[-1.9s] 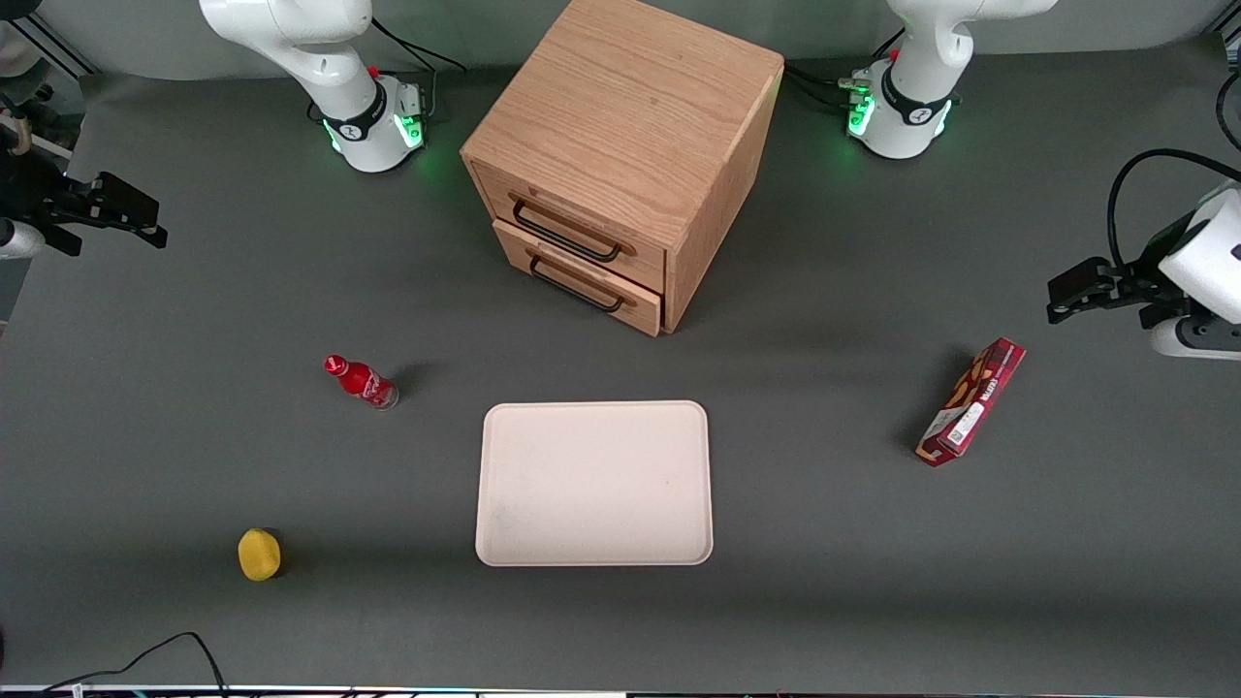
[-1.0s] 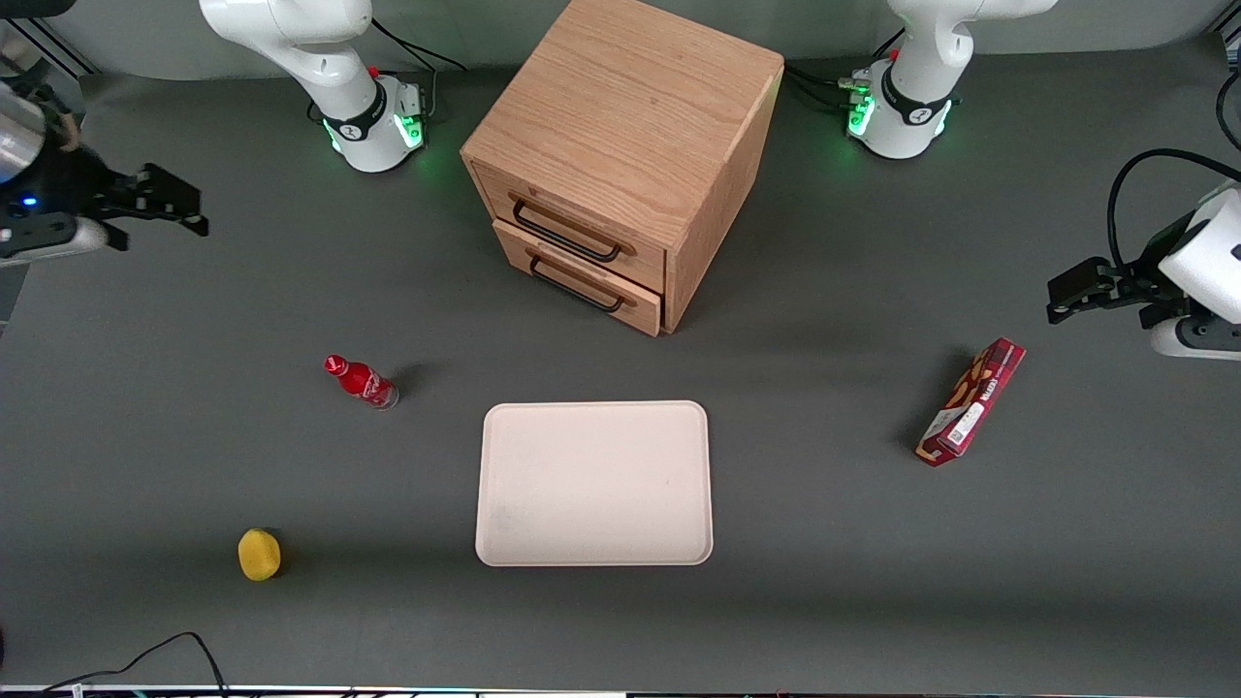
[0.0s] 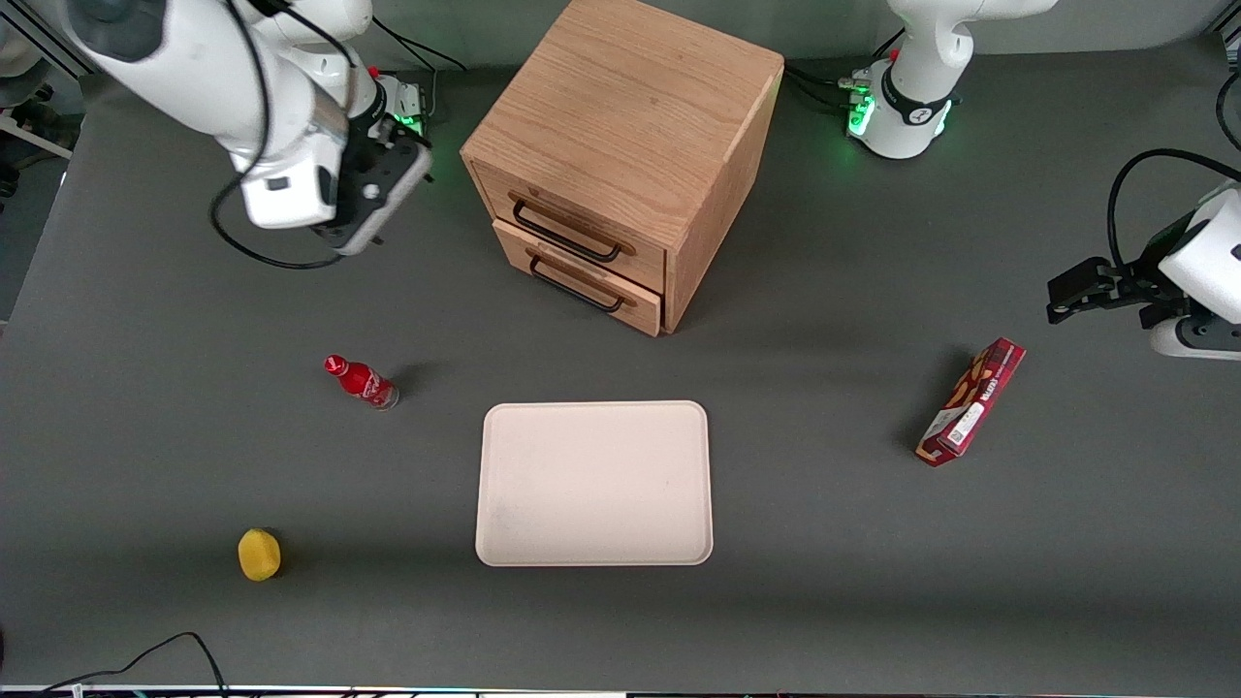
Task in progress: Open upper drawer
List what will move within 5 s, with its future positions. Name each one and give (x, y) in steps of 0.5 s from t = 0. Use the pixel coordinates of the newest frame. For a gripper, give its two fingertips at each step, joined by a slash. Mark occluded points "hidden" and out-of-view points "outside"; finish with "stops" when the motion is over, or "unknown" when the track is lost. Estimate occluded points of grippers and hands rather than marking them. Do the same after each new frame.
gripper: (378, 237)/(425, 180) (449, 291)/(486, 235) (505, 280)/(536, 223) (523, 277)/(551, 222) (535, 275)/(562, 220) (541, 277)/(568, 222) (549, 284)/(575, 229) (552, 289)/(579, 234) (558, 298)/(584, 246) stops

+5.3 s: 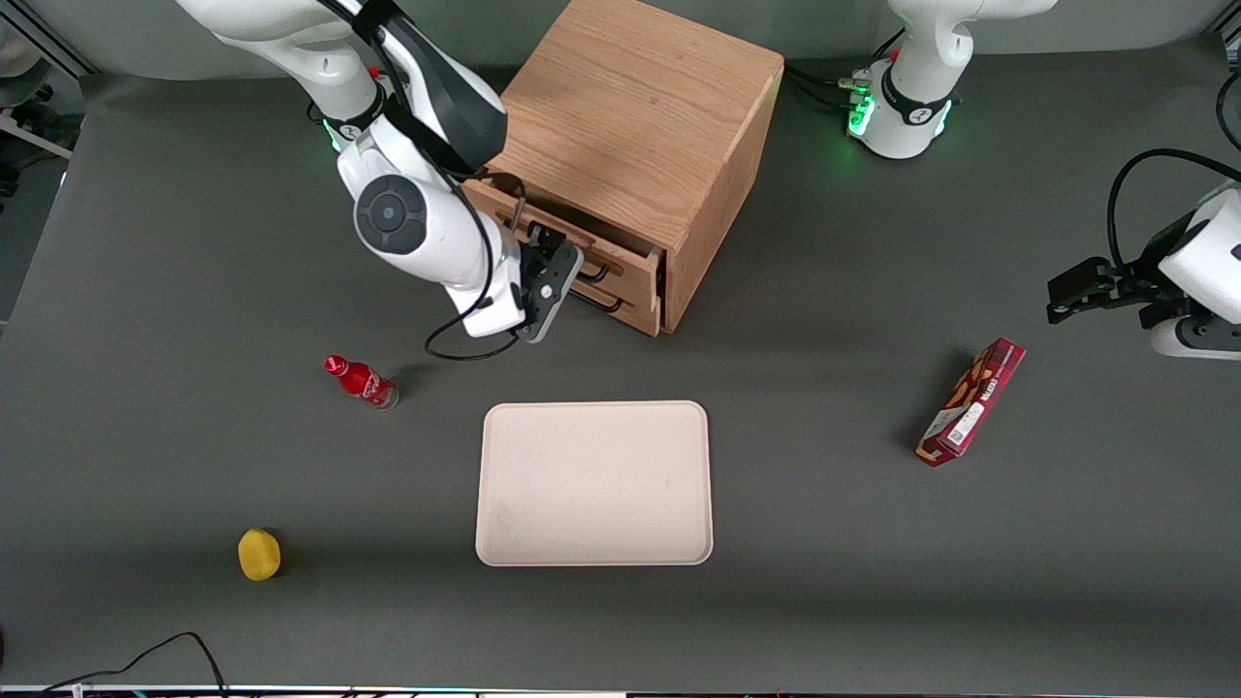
wooden upper drawer with black handle: (601, 174) (595, 185) (589, 195) (581, 208) (575, 219) (569, 230) (562, 242) (553, 257) (546, 268) (542, 275) (538, 284)
gripper: (533, 316)/(561, 262) (528, 325)/(556, 272) (517, 342)/(547, 289) (507, 353)/(537, 300) (496, 365)/(524, 311) (499, 383)/(527, 328) (495, 395)/(523, 340) (479, 408)/(506, 352) (469, 420)/(496, 363) (464, 425)/(490, 368) (458, 435)/(484, 378)

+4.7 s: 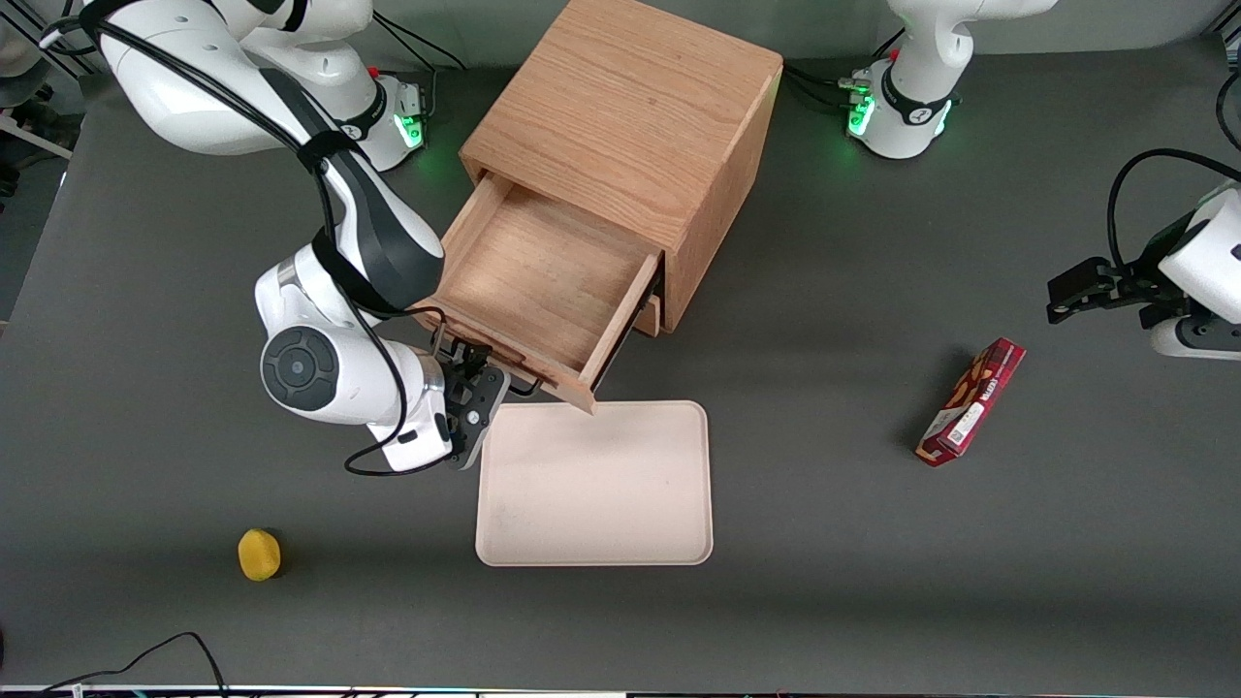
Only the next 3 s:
gripper: (462, 429)/(489, 372) (455, 437)/(481, 379) (444, 434)/(471, 376) (433, 408)/(461, 348) (358, 345)/(396, 280) (250, 258)/(307, 201) (155, 241)/(222, 210)

